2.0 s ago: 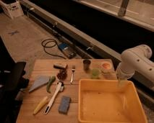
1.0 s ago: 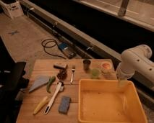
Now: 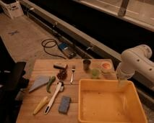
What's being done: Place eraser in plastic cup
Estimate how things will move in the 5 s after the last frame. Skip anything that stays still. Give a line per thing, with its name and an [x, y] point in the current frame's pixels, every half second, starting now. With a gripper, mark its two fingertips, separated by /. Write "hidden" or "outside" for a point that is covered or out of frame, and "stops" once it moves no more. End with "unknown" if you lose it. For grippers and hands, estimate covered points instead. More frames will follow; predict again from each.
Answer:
robot's right gripper: [119, 88]/[116, 74] [119, 87]/[114, 72] [106, 81]/[99, 67] [96, 80]/[90, 66] [97, 76]/[92, 62] [88, 65]/[84, 53] [74, 63]/[71, 52] [73, 63]/[69, 52] [75, 63]/[72, 52] [66, 64]/[64, 54] [58, 67]/[56, 57]

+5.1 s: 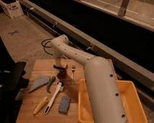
black and beige eraser: [60, 66] [60, 66] [60, 66] [60, 65] [60, 63] [60, 61] [64, 58] [76, 59] [85, 62] [85, 63] [89, 65]
robot's right gripper: [57, 67]/[56, 57] [58, 67]/[56, 57] [57, 68]/[57, 59] [59, 71]/[59, 62] [60, 68]/[60, 65] [60, 63]/[60, 63] [64, 59]/[64, 58] [77, 59]/[77, 59] [84, 63]/[84, 62] [84, 63]/[84, 62] [88, 65]/[88, 65]

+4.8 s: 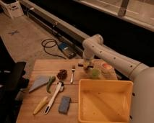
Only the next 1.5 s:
black and beige eraser: [86, 63] [95, 67] [96, 69] [97, 70]
robot's right gripper: [85, 64]/[85, 63] [94, 67]/[94, 67] [96, 71]/[96, 69] [94, 76]/[97, 67]

